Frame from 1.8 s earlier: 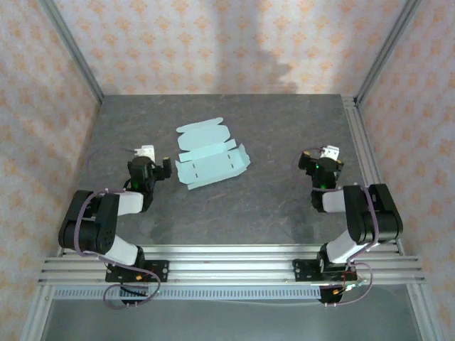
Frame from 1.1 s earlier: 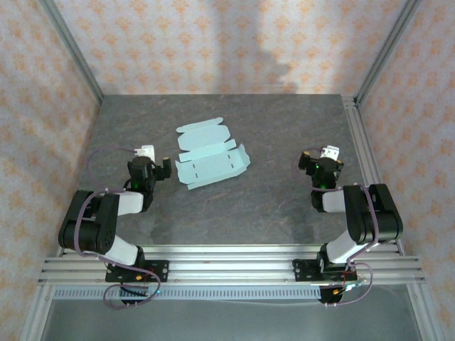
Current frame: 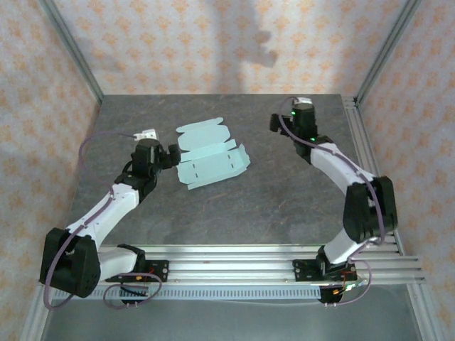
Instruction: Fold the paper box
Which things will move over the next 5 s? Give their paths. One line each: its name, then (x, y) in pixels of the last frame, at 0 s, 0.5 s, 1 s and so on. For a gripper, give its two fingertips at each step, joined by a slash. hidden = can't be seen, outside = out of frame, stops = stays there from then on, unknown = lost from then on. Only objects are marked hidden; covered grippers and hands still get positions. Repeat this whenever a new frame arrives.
light blue paper box: (211, 156) (211, 156) (213, 156) (215, 162) (215, 170) (215, 167) (214, 166) (214, 166) (216, 173) (219, 177) (221, 176)
robot's left gripper: (146, 152)/(172, 147) (147, 164)/(172, 158) (149, 169)/(173, 161) (150, 172)/(173, 164) (159, 166)/(183, 160) (178, 156)/(200, 152) (181, 155)/(202, 152) (179, 153)/(201, 151) (181, 157)/(204, 157) (192, 168)/(211, 167) (198, 177)/(202, 176)
robot's right gripper: (277, 118)/(302, 121) (236, 145)/(253, 142) (242, 150)/(245, 149) (243, 152)/(243, 152) (239, 149)/(250, 141) (255, 151)/(273, 158) (241, 172)/(247, 179) (242, 167)/(242, 168) (245, 161)/(247, 161) (250, 163)/(267, 163) (250, 167)/(261, 168)

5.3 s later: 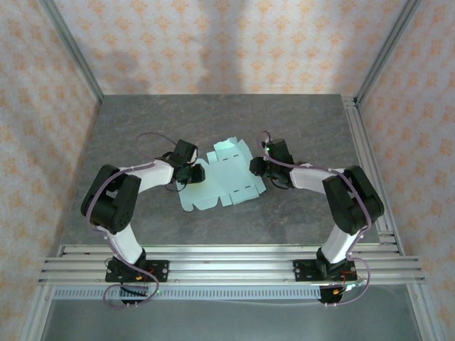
light blue paper box: (222, 176) (223, 176) (231, 171) (233, 166) (227, 169) (218, 175) (217, 177) (218, 175) (222, 169) (225, 170) (221, 176)
robot's left gripper: (197, 177)/(202, 176) (197, 176)/(203, 175) (185, 167)/(204, 164) (178, 166)/(201, 162) (175, 166)/(198, 161) (174, 164)/(197, 159) (178, 165)/(200, 161) (179, 164)/(201, 160) (179, 162)/(201, 158) (179, 161)/(201, 157) (183, 154)/(205, 151)
robot's right gripper: (252, 165)/(256, 166) (254, 169)/(254, 169) (264, 162)/(264, 162) (262, 155)/(262, 155) (264, 154)/(264, 154) (245, 161)/(245, 161) (240, 163)/(252, 158) (247, 166)/(256, 164) (254, 165)/(254, 165) (257, 154)/(257, 154) (249, 164)/(249, 164)

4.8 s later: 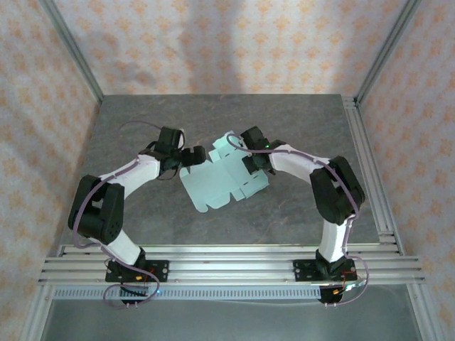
light blue paper box: (223, 173) (217, 179) (217, 181) (218, 181) (218, 180) (218, 179) (219, 177) (219, 175) (220, 172) (221, 172) (224, 170)
robot's left gripper: (180, 159)/(202, 155) (191, 154)/(208, 153) (203, 159)/(215, 160) (210, 164)/(222, 165) (213, 168)/(222, 169) (211, 163)/(223, 163) (197, 157)/(209, 156) (196, 158)/(209, 156) (197, 158)/(209, 156) (196, 158)/(209, 156) (191, 156)/(204, 154)
robot's right gripper: (254, 162)/(255, 162) (247, 166)/(247, 166) (247, 168)/(247, 168) (249, 168)/(249, 168) (249, 169)/(249, 168) (249, 168)/(250, 168) (250, 168)/(260, 166) (254, 168)/(255, 168) (251, 168)/(255, 167) (253, 170)/(253, 170) (257, 167)/(257, 167)

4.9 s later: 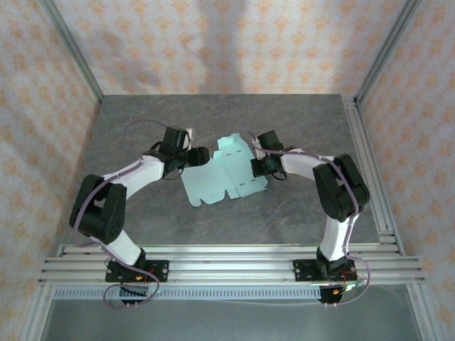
robot's left gripper: (194, 157)/(207, 155) (187, 155)/(201, 152) (179, 152)/(195, 146) (175, 152)/(191, 146) (175, 146)/(193, 139) (192, 129)/(210, 127) (205, 141)/(219, 139) (205, 144)/(217, 141) (198, 137)/(212, 134) (182, 129)/(190, 127) (201, 143)/(209, 142)
robot's right gripper: (256, 169)/(256, 169) (261, 160)/(261, 159) (254, 155)/(254, 154) (247, 148)/(247, 148) (238, 153)/(238, 152) (239, 154)/(239, 154) (239, 155)/(239, 155) (240, 155)/(240, 154) stops

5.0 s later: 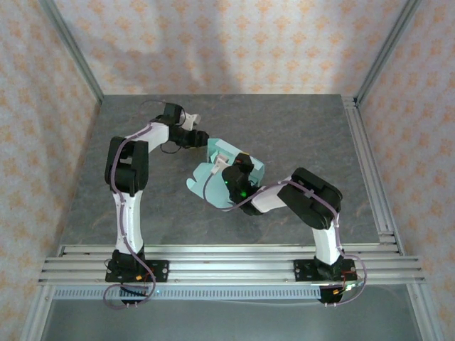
robot's left gripper: (201, 144)/(209, 143) (200, 150)/(208, 150) (201, 151)/(210, 152) (200, 154)/(209, 156) (202, 154)/(210, 157) (204, 154)/(212, 158) (204, 153)/(212, 157) (204, 152)/(212, 156) (210, 154)/(217, 159) (212, 156)/(218, 161) (215, 158)/(222, 164)

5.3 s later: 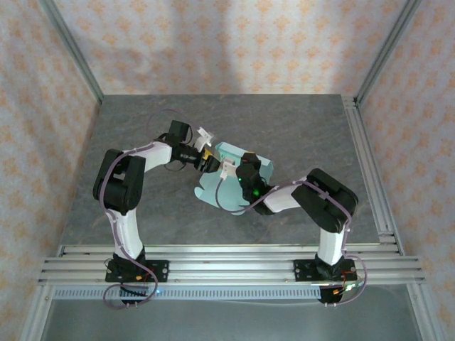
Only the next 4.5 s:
light blue paper box: (235, 178) (238, 179) (243, 180) (244, 183) (243, 187) (245, 190) stops
robot's left gripper: (215, 158)/(222, 166) (207, 148)/(218, 158) (211, 143)/(219, 152) (207, 162)/(216, 171) (204, 164)/(214, 172) (216, 163)/(223, 171) (224, 161)/(230, 169) (231, 169)/(235, 178) (232, 172)/(236, 178) (234, 169)/(239, 176)
robot's right gripper: (249, 153)/(249, 153) (253, 155)/(253, 155) (258, 156)/(258, 155) (257, 162)/(257, 161) (258, 165)/(259, 163) (263, 170)/(263, 169) stops

